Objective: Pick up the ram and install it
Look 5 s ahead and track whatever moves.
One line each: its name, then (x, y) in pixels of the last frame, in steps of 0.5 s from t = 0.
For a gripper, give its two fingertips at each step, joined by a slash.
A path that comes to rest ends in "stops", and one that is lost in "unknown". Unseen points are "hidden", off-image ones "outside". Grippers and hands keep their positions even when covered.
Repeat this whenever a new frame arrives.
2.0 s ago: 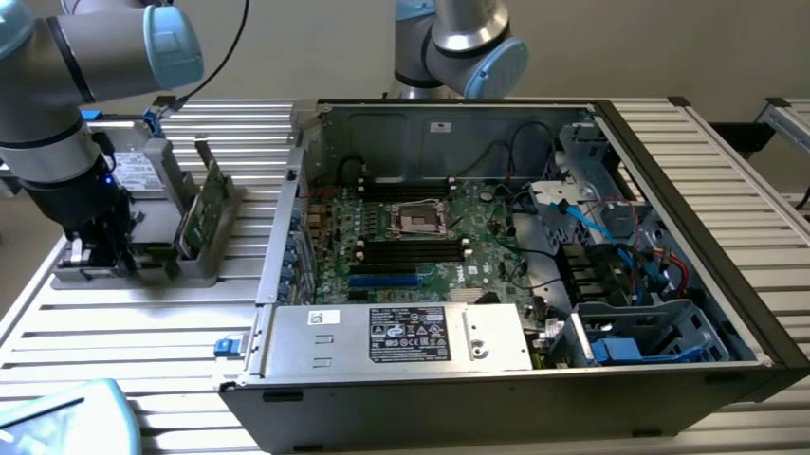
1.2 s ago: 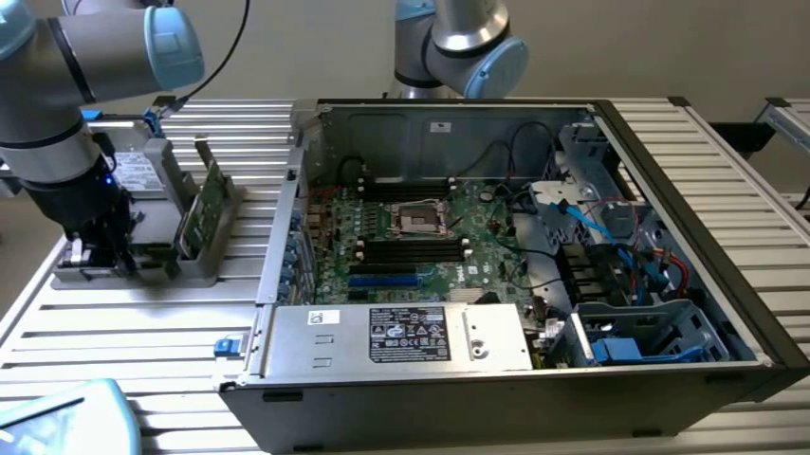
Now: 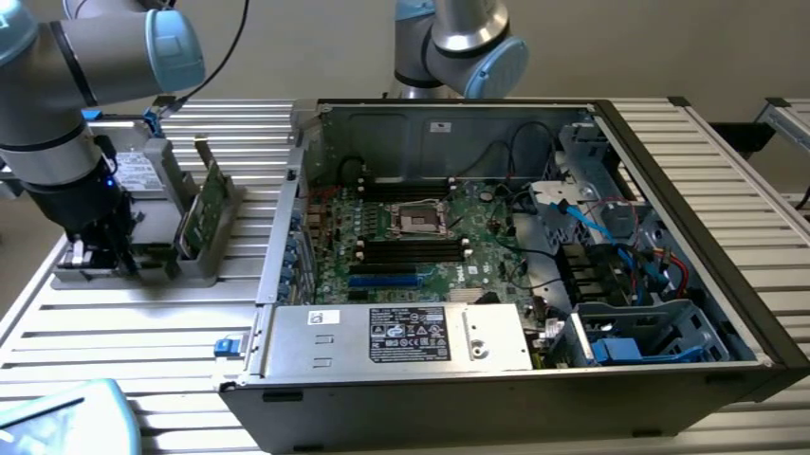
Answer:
green RAM stick: (113, 270) (113, 270) (113, 270) (113, 270) (113, 270) (113, 270) (112, 268) (109, 265) (106, 261) (103, 256) (97, 249)
gripper: (125, 269)/(125, 271) (125, 269)/(125, 271) (125, 269)/(125, 271) (125, 269)/(125, 271) (125, 269)/(125, 271) (125, 268)/(124, 270) (123, 266)/(122, 268) (121, 264)/(120, 266) (119, 261)/(118, 263) (116, 257)/(115, 259) (112, 252)/(112, 254)

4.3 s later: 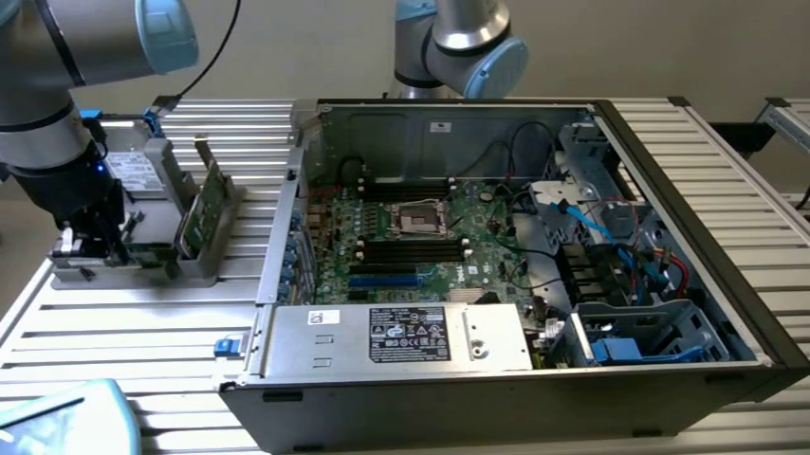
green RAM stick: (105, 259) (99, 252) (93, 245) (87, 238) (81, 228) (76, 218) (70, 208) (64, 197) (63, 189) (68, 181) (80, 177)
gripper: (117, 258)/(116, 260) (114, 254)/(113, 256) (109, 247)/(108, 249) (103, 238)/(102, 240) (98, 233)/(97, 235) (93, 225)/(92, 227) (83, 211)/(82, 213) (73, 197)/(72, 199) (77, 187)/(76, 189) (88, 180)/(87, 182) (101, 175)/(100, 177)

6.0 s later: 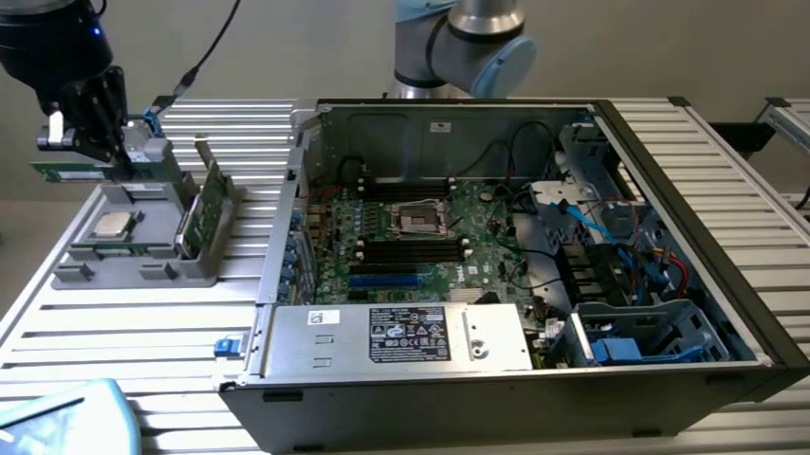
green RAM stick: (101, 172) (116, 170) (127, 167) (130, 163) (134, 158) (139, 159) (144, 160) (153, 161) (166, 161) (183, 158) (202, 154)
gripper: (124, 172)/(123, 174) (141, 171)/(140, 173) (149, 167)/(148, 169) (153, 163)/(152, 165) (158, 159)/(157, 161) (162, 162)/(161, 164) (167, 162)/(166, 165) (179, 162)/(178, 164) (193, 161)/(193, 163) (210, 159)/(209, 161) (228, 155)/(227, 157)

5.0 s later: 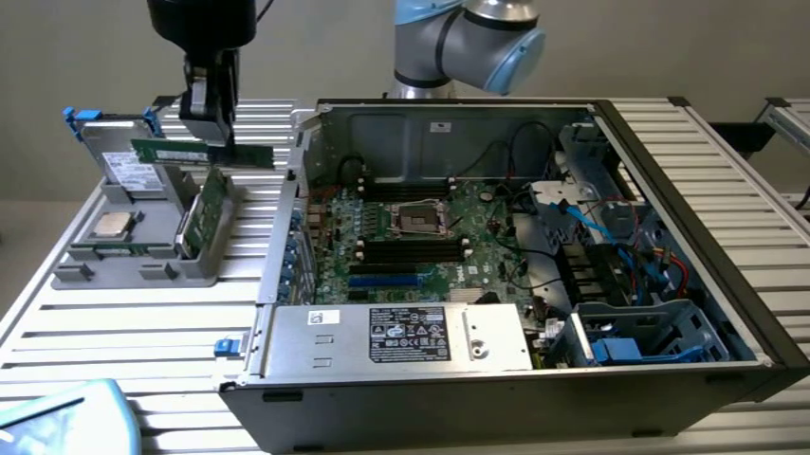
green RAM stick: (202, 154) (215, 151) (228, 149) (240, 147) (258, 143) (279, 141) (302, 139) (327, 136) (352, 133) (375, 133) (402, 137)
gripper: (228, 155)/(227, 157) (241, 149)/(240, 152) (253, 149)/(253, 152) (266, 147)/(266, 149) (281, 144)/(281, 146) (304, 144)/(304, 146) (327, 141)/(327, 143) (351, 136)/(351, 138) (375, 134)/(376, 136) (400, 135)/(401, 137) (424, 138)/(424, 140)

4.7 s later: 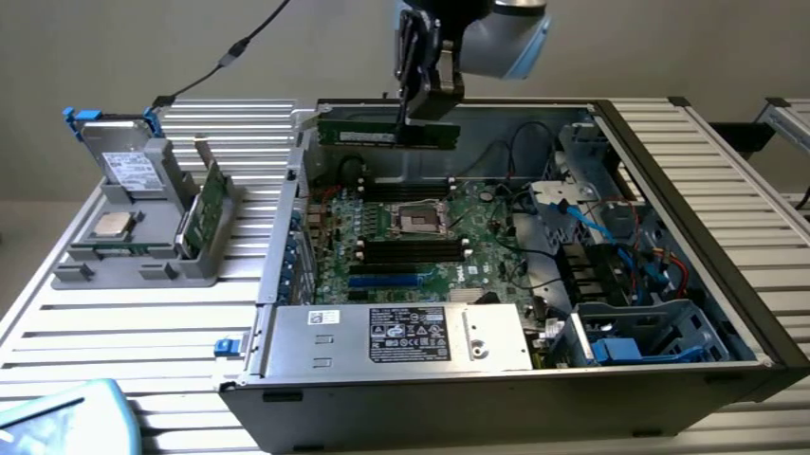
green RAM stick: (389, 134) (412, 139) (429, 145) (437, 149) (436, 150) (432, 153) (427, 157) (423, 161) (423, 165) stops
gripper: (410, 136)/(410, 139) (433, 140)/(434, 143) (454, 147)/(455, 149) (455, 149)/(456, 152) (452, 151)/(453, 153) (447, 154)/(448, 156) (439, 156)/(440, 158) (438, 162)/(438, 164) (437, 166)/(438, 168) (442, 168)/(442, 170) (444, 169)/(445, 171)

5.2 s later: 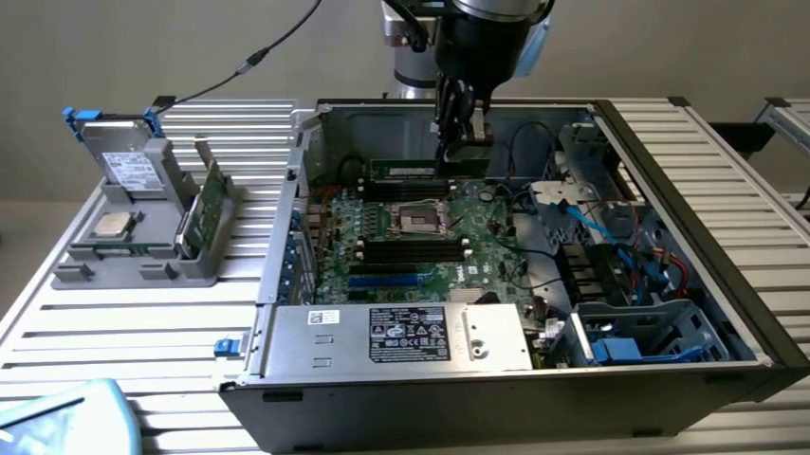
green RAM stick: (429, 169) (429, 169) (429, 169) (428, 173) (427, 178) (425, 183) (422, 188) (419, 195) (418, 201) (417, 207) (416, 212)
gripper: (444, 169)/(445, 171) (444, 169)/(445, 171) (444, 169)/(445, 171) (444, 171)/(445, 173) (443, 176)/(443, 178) (440, 182)/(441, 184) (436, 188)/(437, 190) (432, 193)/(433, 195) (432, 200)/(432, 202) (431, 206)/(432, 208) (430, 211)/(430, 213)

